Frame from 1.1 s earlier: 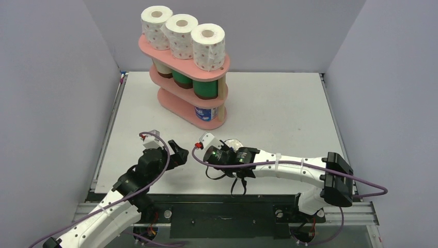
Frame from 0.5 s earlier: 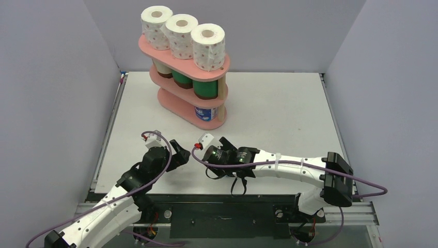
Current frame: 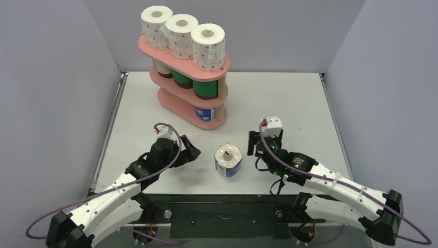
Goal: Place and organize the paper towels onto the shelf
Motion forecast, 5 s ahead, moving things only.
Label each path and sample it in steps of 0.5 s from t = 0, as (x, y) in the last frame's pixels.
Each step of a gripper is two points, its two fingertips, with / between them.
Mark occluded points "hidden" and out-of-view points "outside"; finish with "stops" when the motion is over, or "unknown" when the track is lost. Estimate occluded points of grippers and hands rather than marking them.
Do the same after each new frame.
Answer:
blue-wrapped paper roll: (228, 160) (228, 160) (227, 160) (225, 160) (205, 145) (171, 132) (171, 112) (175, 108) (179, 106) stops
robot's left gripper: (183, 157)/(199, 151) (201, 154)/(219, 154) (209, 154)/(225, 155) (217, 155)/(224, 156) (195, 142)/(201, 142) (158, 133)/(163, 130) (160, 113)/(164, 110) (164, 110)/(168, 106) (168, 107)/(172, 103) (170, 106)/(176, 98) (165, 109)/(176, 98)
robot's right gripper: (249, 142)/(265, 140) (255, 143)/(268, 145) (256, 144)/(269, 146) (257, 143)/(269, 146) (257, 143)/(270, 145) (257, 141)/(270, 143) (258, 141)/(271, 143) stops

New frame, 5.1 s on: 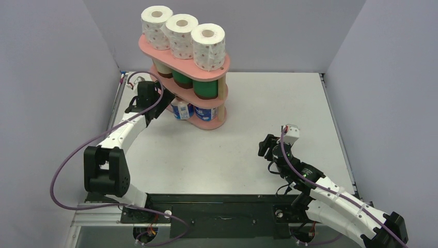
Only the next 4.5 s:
blue-wrapped paper roll: (181, 106) (181, 106) (181, 106) (182, 105) (183, 103) (185, 100) stops
robot's left gripper: (163, 108)/(174, 96) (162, 111)/(165, 107) (173, 120)/(173, 119) (176, 117)/(176, 116) (177, 113)/(177, 112) (178, 109)/(178, 109) (178, 108)/(179, 107) (180, 107)/(180, 106) (169, 106)/(170, 104) (152, 123)/(165, 110)

